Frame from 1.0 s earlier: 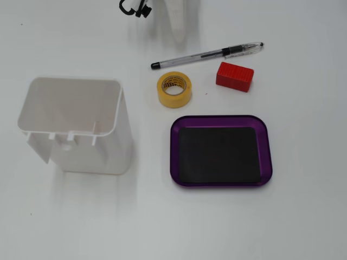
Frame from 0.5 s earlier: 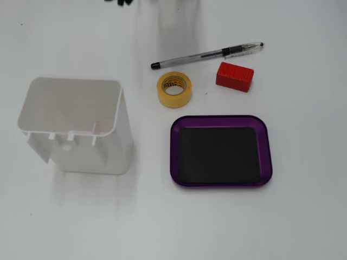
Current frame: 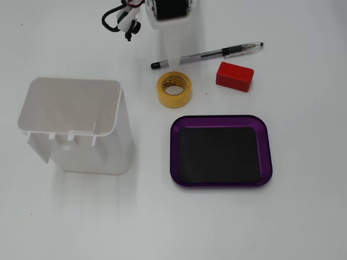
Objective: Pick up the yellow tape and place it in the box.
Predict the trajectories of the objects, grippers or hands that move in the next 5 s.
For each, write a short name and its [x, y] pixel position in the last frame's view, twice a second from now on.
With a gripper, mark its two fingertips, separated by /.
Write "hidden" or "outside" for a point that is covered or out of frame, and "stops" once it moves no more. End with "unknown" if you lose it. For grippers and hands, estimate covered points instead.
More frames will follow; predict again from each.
yellow tape roll: [175, 89] [175, 89] [173, 83] [181, 84] [224, 105] [240, 127] [239, 136] stops
white robot gripper: [174, 68]/[173, 61] [175, 89]/[173, 69] [173, 81]/[172, 69] [180, 81]/[179, 75] [222, 104]/[220, 99] [236, 123]/[233, 115] [226, 81]/[223, 73] [210, 18]/[208, 17] [179, 41]/[179, 39] [172, 43]/[173, 41] [172, 42]/[172, 41]

